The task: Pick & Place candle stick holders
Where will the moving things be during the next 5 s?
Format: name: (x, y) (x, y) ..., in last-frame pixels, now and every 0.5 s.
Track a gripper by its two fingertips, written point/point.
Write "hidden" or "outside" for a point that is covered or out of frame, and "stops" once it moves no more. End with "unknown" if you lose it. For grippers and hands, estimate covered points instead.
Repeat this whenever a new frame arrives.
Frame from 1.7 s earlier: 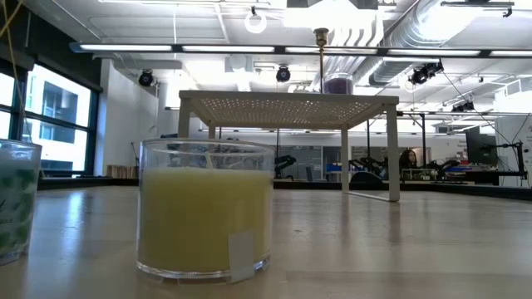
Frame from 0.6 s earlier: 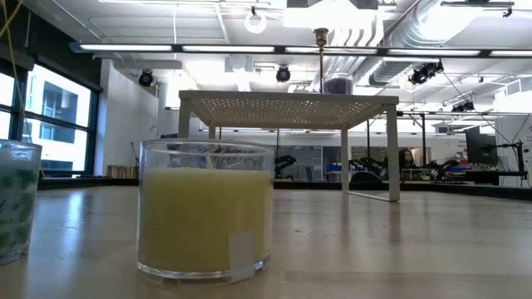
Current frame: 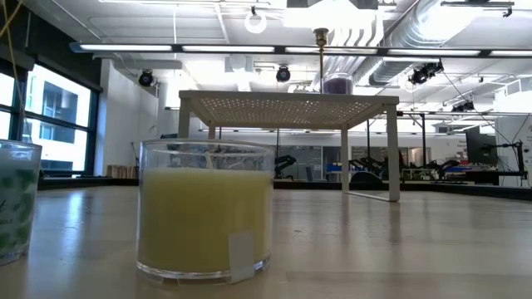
brass candlestick holder: hidden hidden (256, 23) (261, 28) (269, 36) (277, 43) (279, 48) (279, 52) (279, 52) (278, 41) (277, 30)
robot's right gripper: outside outside (251, 30)/(251, 31) (276, 42)/(276, 42) (278, 57)/(278, 57) (273, 61)/(273, 62) (272, 64)/(272, 65) (272, 69)/(273, 69) (272, 72)/(272, 72) (264, 58)/(264, 59) (264, 55)/(265, 55)

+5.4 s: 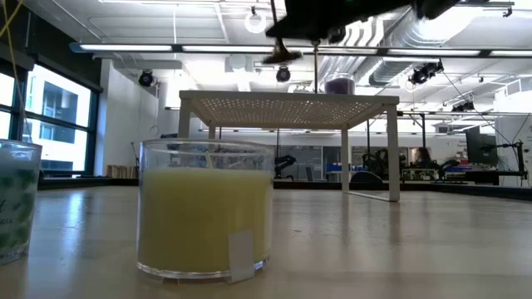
brass candlestick holder: (276, 21) (242, 35) (247, 42) (251, 48) (256, 51) (258, 50) (259, 48) (264, 52) stops
robot's right gripper: (270, 30)/(270, 30) (238, 46)/(239, 46) (246, 54)/(247, 55) (248, 70)/(249, 70) (252, 76)/(254, 77) (253, 78)/(256, 79) (252, 68)/(258, 68) (259, 65)/(271, 63) (264, 47)/(276, 43) (275, 36)/(287, 31) outside

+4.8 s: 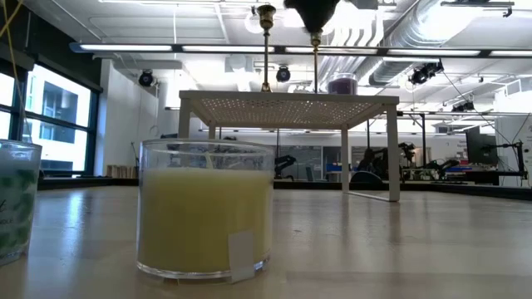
robot's right gripper: (288, 1)/outside outside outside outside outside outside outside outside outside outside outside

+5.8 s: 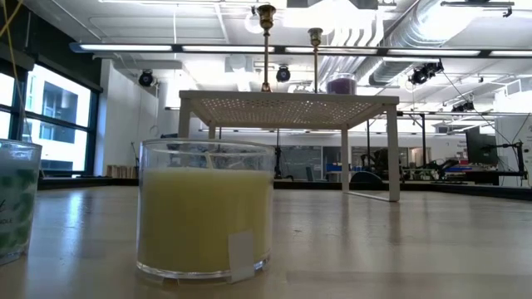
green patterned glass candle: (8, 201) (8, 201) (8, 201) (8, 201) (8, 201) (8, 201) (8, 201) (8, 201) (8, 201) (2, 202) (17, 142)

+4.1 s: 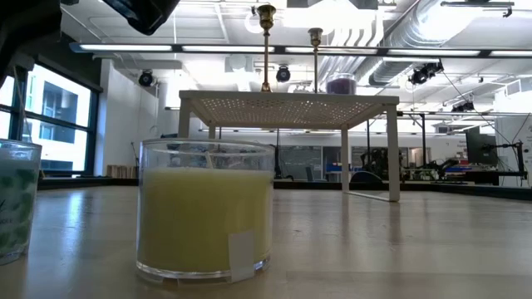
green patterned glass candle: (8, 201) (0, 202) (21, 127) (33, 81) hidden hidden hidden (219, 66) (221, 74) (225, 88) (230, 90)
robot's left gripper: outside outside outside outside outside outside outside (197, 27)/(197, 27) (211, 73)/(211, 73) (217, 86)/(217, 86) (219, 73)/(219, 73)

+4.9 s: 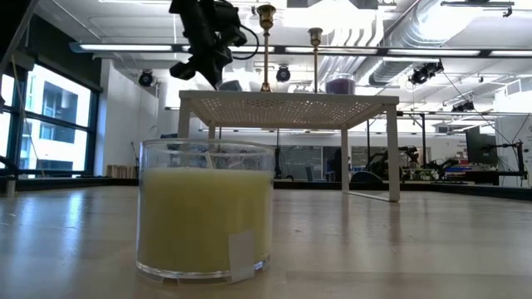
robot's left gripper: (222, 73)/(222, 73) (216, 77)/(216, 77) (218, 80)/(218, 80) (218, 78)/(221, 76) (220, 74)/(227, 69) (212, 49)/(219, 44) outside outside outside outside outside

